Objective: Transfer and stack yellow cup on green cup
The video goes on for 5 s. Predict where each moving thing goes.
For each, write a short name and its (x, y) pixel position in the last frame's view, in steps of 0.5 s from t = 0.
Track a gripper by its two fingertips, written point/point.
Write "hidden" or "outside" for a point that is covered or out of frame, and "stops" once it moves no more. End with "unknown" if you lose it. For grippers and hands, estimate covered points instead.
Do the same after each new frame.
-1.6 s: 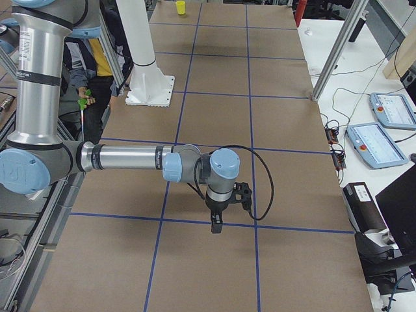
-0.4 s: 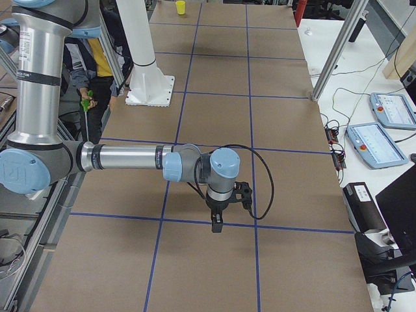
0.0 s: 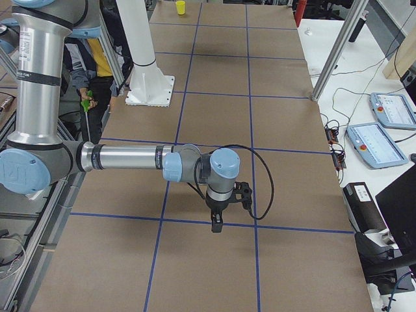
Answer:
robot's left gripper: outside outside outside outside outside outside outside outside outside outside (177, 5)/(185, 4)

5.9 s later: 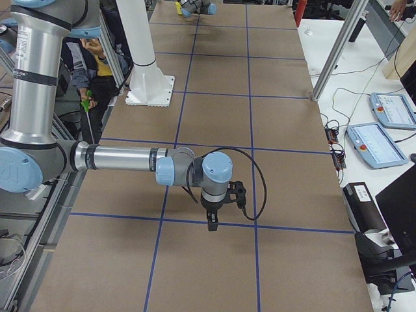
robot's left gripper: (174, 10)/(181, 7) (171, 10)/(177, 7) (169, 10)/(175, 7) (168, 9)/(173, 7) (168, 9)/(172, 7) (168, 8)/(172, 6) (168, 0)/outside outside outside outside outside
robot's right gripper: (209, 204)/(211, 226) (209, 204)/(211, 226) (209, 203)/(211, 226) (209, 203)/(212, 226) (210, 203)/(212, 225) (210, 203)/(213, 225) (211, 203)/(213, 225) (211, 203)/(213, 225) (212, 202)/(215, 224) (218, 198)/(222, 220) (220, 197)/(223, 218)

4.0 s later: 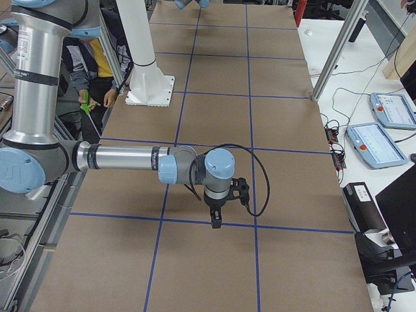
yellow cup: hidden hidden hidden hidden hidden hidden (257, 4) (254, 10) (247, 14) (240, 19) (234, 25)
robot's left gripper: outside outside outside outside outside (247, 1)/(248, 7) (254, 8)/(253, 13) (252, 15)/(248, 19) (247, 21)/(240, 23) (236, 28)/(226, 27) (230, 30)/(220, 29)
robot's right gripper: (212, 202)/(215, 224) (218, 198)/(222, 220) (220, 197)/(223, 218) (220, 196)/(223, 218) (219, 194)/(222, 216) (220, 189)/(223, 211) (223, 180)/(226, 202) (227, 173)/(231, 195) (233, 165)/(238, 187) (240, 155)/(248, 176) (243, 132)/(251, 153)

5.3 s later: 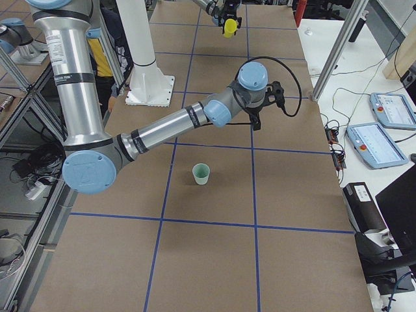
yellow cup: (229, 28) (228, 43) (223, 49) (222, 53) (222, 57) (220, 58) (218, 59) (216, 59) (215, 59) stops
robot's left gripper: (229, 37)/(218, 36) (228, 51)/(217, 50) (224, 57)/(213, 57) (223, 58)/(212, 58) (224, 62)/(213, 62) (223, 63)/(212, 63) (220, 64)/(209, 64) (219, 63)/(208, 62) (218, 63)/(207, 62) (217, 63)/(205, 63) (215, 64)/(203, 63)
robot's right gripper: (250, 106)/(255, 126) (251, 75)/(252, 93) (247, 59)/(245, 76) (239, 53)/(236, 69) (231, 50)/(228, 65) (223, 53)/(223, 67) (220, 54)/(220, 68) (217, 56)/(218, 68) (216, 59)/(216, 67) (216, 61)/(216, 64) (217, 62)/(217, 63)

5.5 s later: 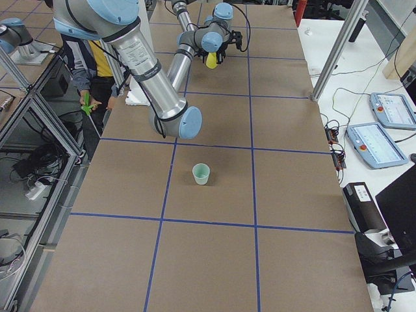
yellow cup: (212, 60) (220, 63) (229, 67) (238, 73) (248, 80) (255, 88) (243, 101) (232, 115) (223, 128) (221, 140) (218, 143)
robot's left gripper: (215, 64)/(199, 63) (215, 64)/(200, 63) (220, 63)/(204, 63) (233, 63)/(218, 66) (249, 59)/(238, 65) (249, 45)/(239, 52) (240, 26)/(232, 33) (237, 7)/(232, 13) outside/(228, 6) stops
robot's right gripper: (218, 63)/(218, 64) (224, 69)/(224, 69) (231, 71)/(231, 72) (246, 75)/(246, 75) (261, 84)/(261, 84) (257, 92)/(257, 93) (243, 103)/(243, 103) (233, 120)/(233, 121) (225, 134)/(225, 136) (223, 148)/(223, 149) (219, 151)/(220, 152)

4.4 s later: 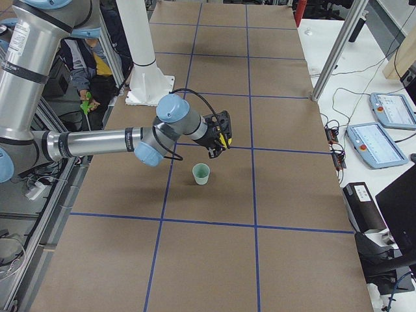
yellow cup: (221, 140) (219, 143) (216, 147) (210, 154) (204, 160) (203, 163) (203, 165) (203, 166) (203, 168) (201, 170) (201, 171)
robot's right gripper: (224, 148)/(224, 149) (220, 150)/(220, 152) (220, 153)/(220, 154) (214, 158)/(214, 159) (207, 165)/(207, 166) (206, 170)/(206, 171) (207, 170)/(207, 171) (208, 170)/(208, 171) (209, 163)/(212, 173) (210, 156)/(214, 174) (219, 161)/(224, 180)

